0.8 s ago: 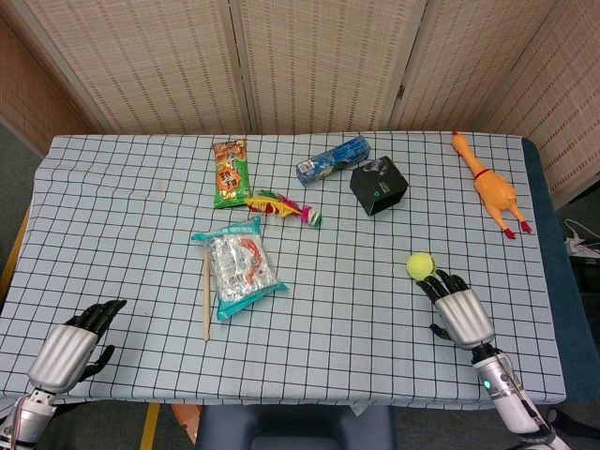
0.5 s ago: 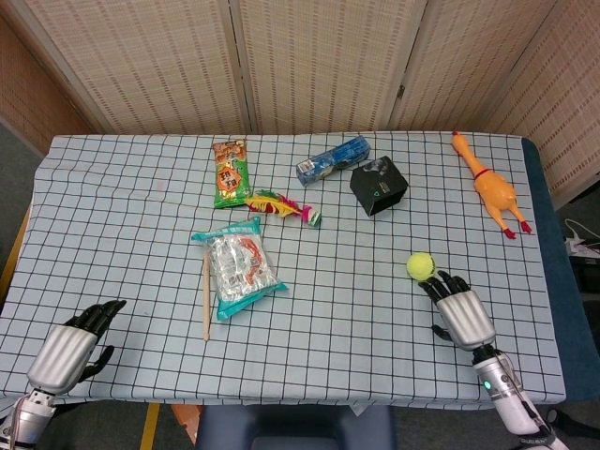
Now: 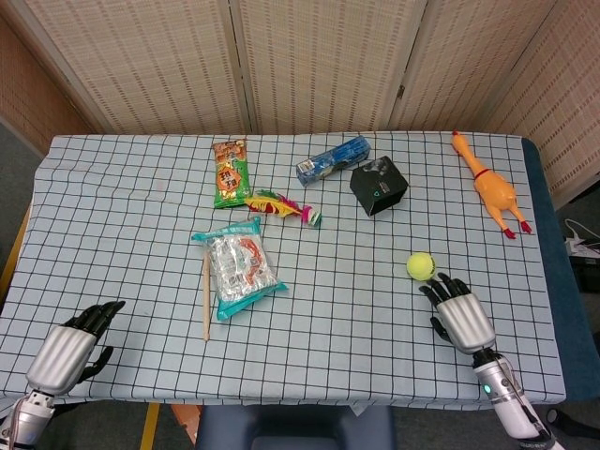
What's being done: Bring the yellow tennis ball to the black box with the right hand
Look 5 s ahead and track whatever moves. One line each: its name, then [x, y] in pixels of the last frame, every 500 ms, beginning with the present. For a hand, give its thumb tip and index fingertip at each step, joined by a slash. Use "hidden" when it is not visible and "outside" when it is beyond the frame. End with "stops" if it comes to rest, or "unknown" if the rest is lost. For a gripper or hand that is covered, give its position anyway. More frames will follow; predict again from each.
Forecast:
yellow tennis ball: [420, 266] [420, 266] [420, 266] [420, 266] [420, 260] [419, 250] [416, 244] [412, 241] [412, 235] [413, 229] [409, 221]
right robot hand: [432, 319]/[420, 288] [434, 315]/[427, 298] [436, 310]/[429, 296] [428, 302]/[420, 287] [423, 291]/[416, 276] [425, 280]/[418, 265] [429, 273]/[423, 258] [426, 268]/[420, 253] [421, 264]/[416, 249] [419, 257]/[414, 243] [418, 247]/[413, 235]

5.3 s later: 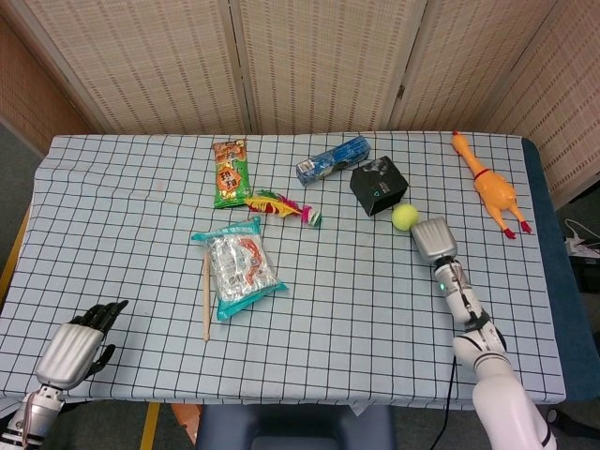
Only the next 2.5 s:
yellow tennis ball: [405, 217] [399, 216] [393, 214] [388, 212] [379, 203] hidden
right robot hand: [417, 242]/[412, 230] [414, 240]/[410, 227] [406, 236]/[400, 222] [403, 238]/[395, 222] [397, 240]/[389, 213] [396, 241]/[386, 208]

